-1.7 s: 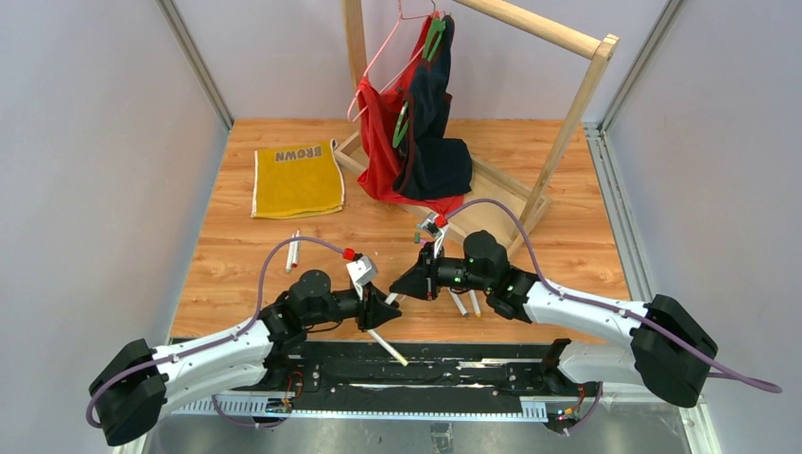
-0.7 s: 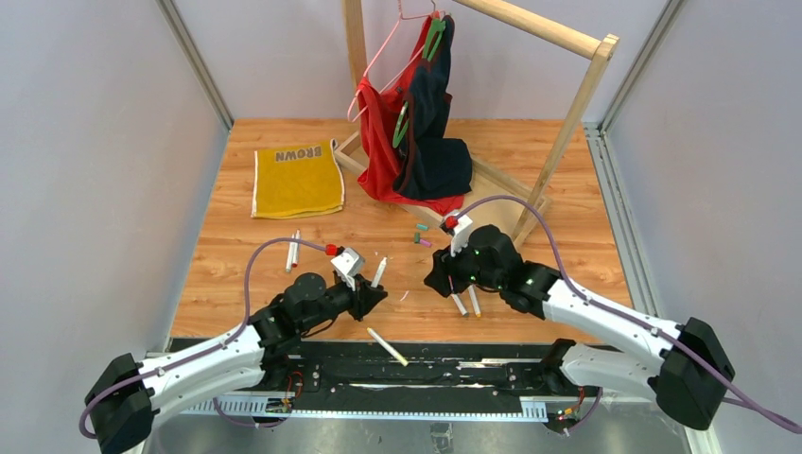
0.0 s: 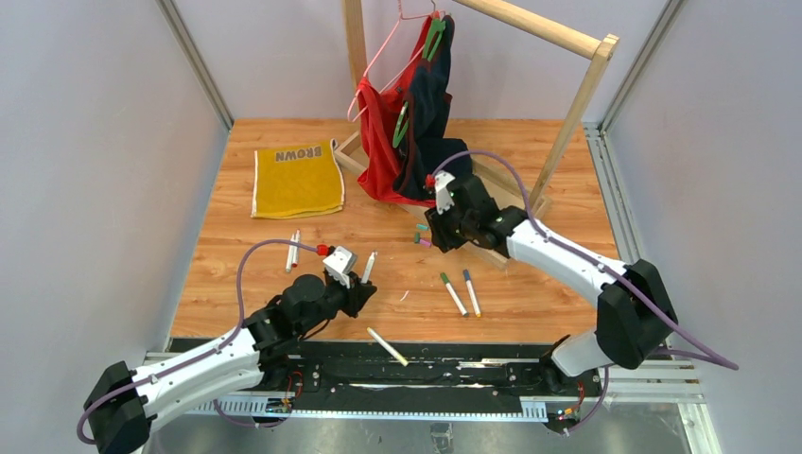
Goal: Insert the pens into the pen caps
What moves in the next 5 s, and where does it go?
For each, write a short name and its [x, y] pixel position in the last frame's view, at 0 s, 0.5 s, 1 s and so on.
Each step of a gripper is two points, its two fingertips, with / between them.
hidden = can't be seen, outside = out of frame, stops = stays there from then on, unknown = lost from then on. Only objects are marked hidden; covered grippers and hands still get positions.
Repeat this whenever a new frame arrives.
white pen: [368, 270] [368, 269] [367, 268] [376, 264] [386, 260] [381, 256] [380, 258] [379, 258] [386, 258] [413, 265] [439, 271]
robot's left gripper: [372, 283]/[376, 285] [372, 282]/[375, 284] [372, 282]/[375, 284] [377, 281]/[380, 283] [397, 277]/[399, 279] [400, 273]/[402, 275] [397, 276]/[399, 278] [399, 276]/[400, 278] [397, 274]/[403, 280] [382, 259]/[397, 265] [405, 238]/[418, 241]
robot's right gripper: [434, 241]/[445, 234] [445, 215]/[450, 209] [443, 217]/[447, 212] [452, 217]/[459, 209] [432, 240]/[443, 232] [385, 263]/[395, 254] [374, 266]/[380, 260] [368, 265]/[373, 261] [374, 264]/[376, 262] [440, 265]/[444, 263] [452, 277]/[455, 275]

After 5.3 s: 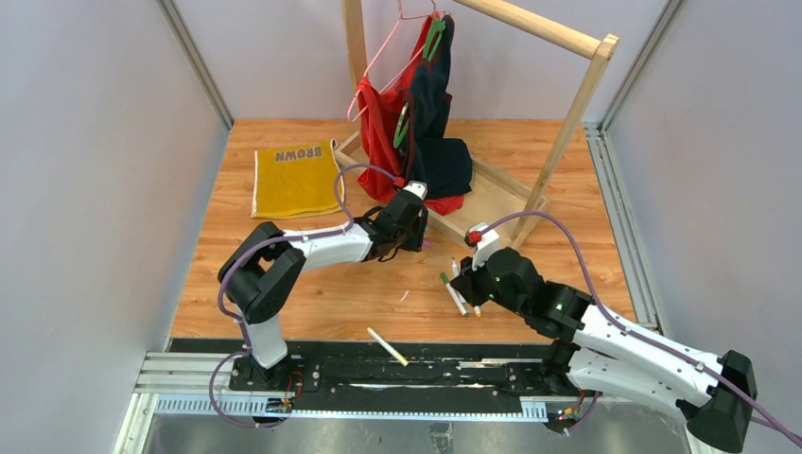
white pen: [457, 276] [459, 279] [459, 280] [457, 283] [444, 294] [431, 306] [417, 307] [414, 304] [413, 302] stops
robot's left gripper: [409, 235]/[422, 238] [409, 236]/[421, 239] [410, 236]/[418, 237] [408, 239]/[411, 239] [390, 251]/[393, 251] [402, 260]/[404, 260] stops
robot's right gripper: [453, 280]/[456, 278] [454, 281]/[457, 279] [453, 283]/[456, 281] [454, 284]/[457, 282] [451, 296]/[454, 294] [429, 308]/[432, 306] [411, 307]/[413, 305] [408, 303]/[410, 301] [405, 299]/[408, 297] stops

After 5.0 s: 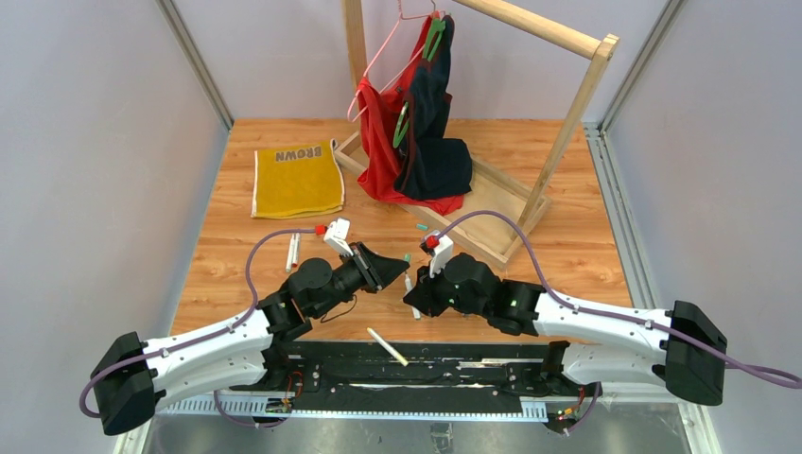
white pen: [412, 297] [412, 296] [411, 293] [410, 292] [410, 291] [408, 287] [407, 287] [410, 285] [418, 279] [423, 294] [417, 314]
green pen cap: [406, 260] [407, 260] [407, 261] [407, 261] [406, 261] [405, 260] [403, 260] [405, 260] [414, 256] [418, 272] [407, 295]
robot's left gripper: [405, 262]/[407, 261] [406, 262]/[408, 262] [406, 262]/[408, 262] [406, 263]/[408, 263] [406, 264]/[408, 264] [405, 263]/[406, 263] [405, 264]/[406, 264] [404, 271]/[411, 276] [388, 281]/[403, 295] [370, 255]/[388, 266] [386, 265]/[397, 285]
robot's right gripper: [406, 296]/[408, 295] [406, 296]/[408, 294] [405, 293]/[407, 291] [405, 293]/[407, 291] [404, 290]/[407, 288] [401, 285]/[404, 284] [400, 285]/[402, 284] [403, 285]/[405, 283] [411, 278]/[413, 276] [418, 295]/[420, 292] [409, 318]/[410, 315]

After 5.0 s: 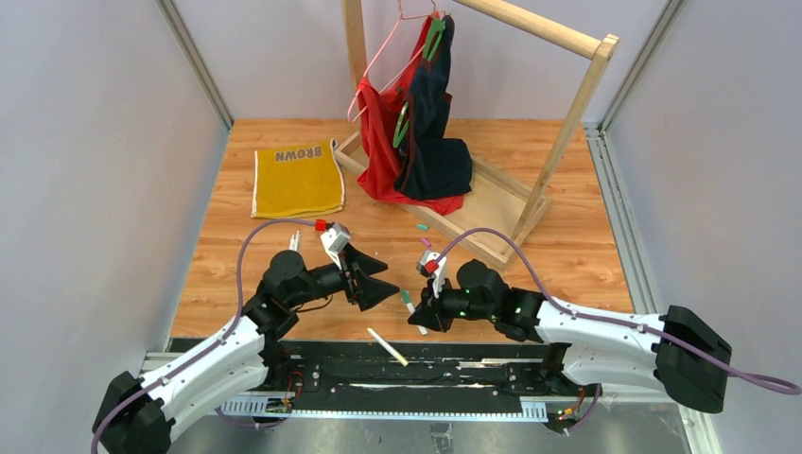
robot's left gripper: [387, 267]/[398, 286] [397, 281]/[405, 298] [403, 291]/[405, 296] [403, 295]/[404, 298] [403, 302]/[404, 305] [406, 302]/[407, 304] [405, 304]/[406, 306] [409, 308]/[410, 310] [411, 306]/[412, 309] [413, 306]/[414, 309] [417, 308]/[418, 311]

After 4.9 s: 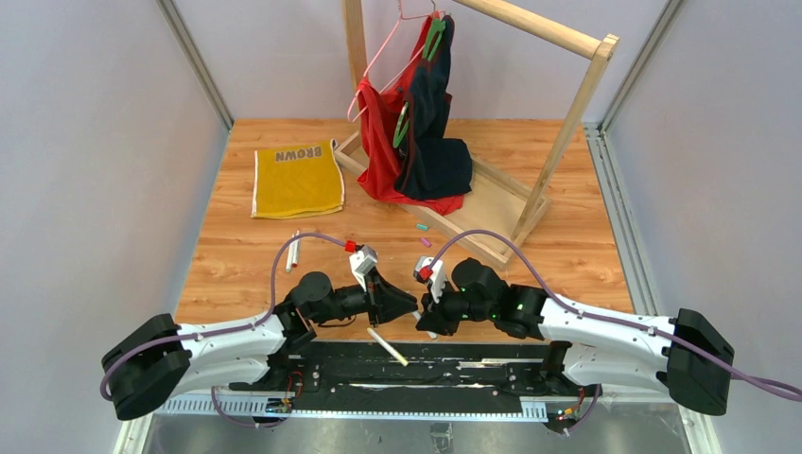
white pen: [421, 321] [422, 322] [425, 325] [424, 324] [418, 320] [415, 299] stops
green pen cap: hidden hidden hidden hidden [411, 301] [412, 282] [409, 281] [407, 286] hidden hidden hidden
robot's left gripper: [417, 308]/[418, 310] [418, 311]/[419, 314] [420, 314]/[421, 317] [420, 313]/[422, 315] [417, 298]/[426, 314] [392, 291]/[405, 323] [398, 280]/[412, 301] [405, 276]/[416, 288] [411, 281]/[415, 285] stops
robot's right gripper: [417, 319]/[418, 316] [418, 321]/[420, 318] [422, 323]/[423, 320] [419, 326]/[420, 323] [412, 326]/[413, 323] [410, 294]/[411, 291] [406, 303]/[407, 299] stops

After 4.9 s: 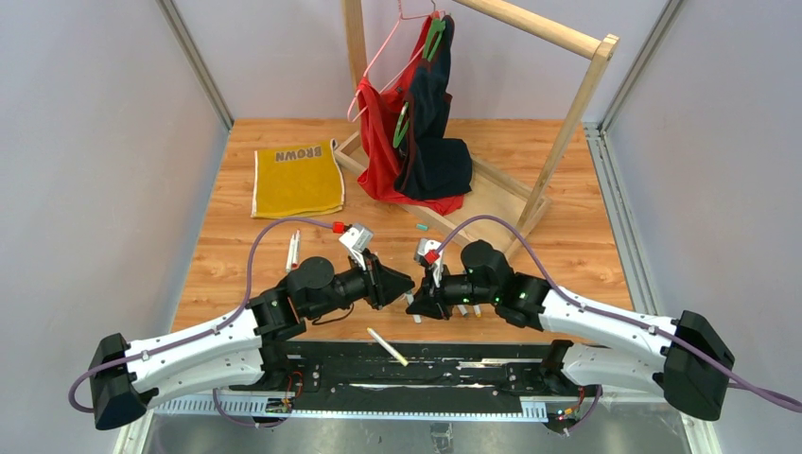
white pen: [412, 303] [411, 302] [412, 302] [408, 290] [406, 273] [400, 273] [399, 276] [399, 277] [394, 274] [388, 276] [393, 290]
green pen cap: hidden [403, 288] [403, 288] [402, 273] [406, 254] [404, 253] [401, 257] [402, 258] [395, 256] [389, 258] [397, 274]
robot's left gripper: [412, 281]/[414, 283] [408, 280]/[411, 281] [407, 281]/[410, 282] [387, 271]/[411, 288] [383, 279]/[402, 302] [400, 286]/[408, 301] [409, 288]/[413, 295] [411, 292]/[413, 295] [409, 294]/[411, 298] [399, 283]/[401, 287] [403, 304]/[404, 308]
robot's right gripper: [407, 306]/[408, 303] [407, 303]/[408, 300] [408, 303]/[409, 300] [401, 290]/[402, 287] [400, 274]/[402, 271] [391, 275]/[393, 272] [390, 283]/[391, 280] [390, 284]/[391, 282] [396, 298]/[398, 285] [424, 317]/[427, 296] [425, 288]/[433, 269]

